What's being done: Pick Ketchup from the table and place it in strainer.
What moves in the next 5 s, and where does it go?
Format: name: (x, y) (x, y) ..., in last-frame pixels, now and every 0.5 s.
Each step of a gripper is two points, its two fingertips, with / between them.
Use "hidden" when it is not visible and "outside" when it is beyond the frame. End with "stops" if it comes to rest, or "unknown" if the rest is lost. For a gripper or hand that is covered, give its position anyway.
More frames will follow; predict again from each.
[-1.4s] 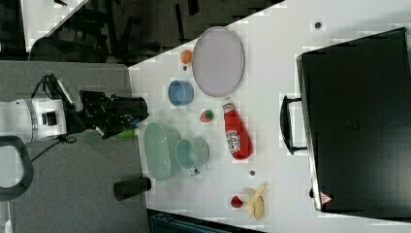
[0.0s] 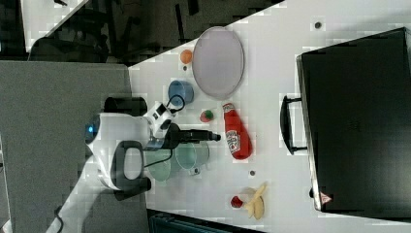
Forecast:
red ketchup bottle: (237, 132) (237, 132) (237, 132) (233, 133) (228, 135) (175, 125) (146, 124) (142, 135) (139, 146) (150, 151) (164, 151)
black robot gripper: (220, 138)/(210, 134) (228, 134)/(219, 132) (245, 139)/(233, 135) (246, 141)/(234, 138) (240, 143)/(229, 139) (186, 133)/(176, 130) (161, 134)/(151, 132) (155, 145)/(147, 142) (150, 156)/(143, 153) (149, 156)/(139, 153) (148, 147)/(134, 143)

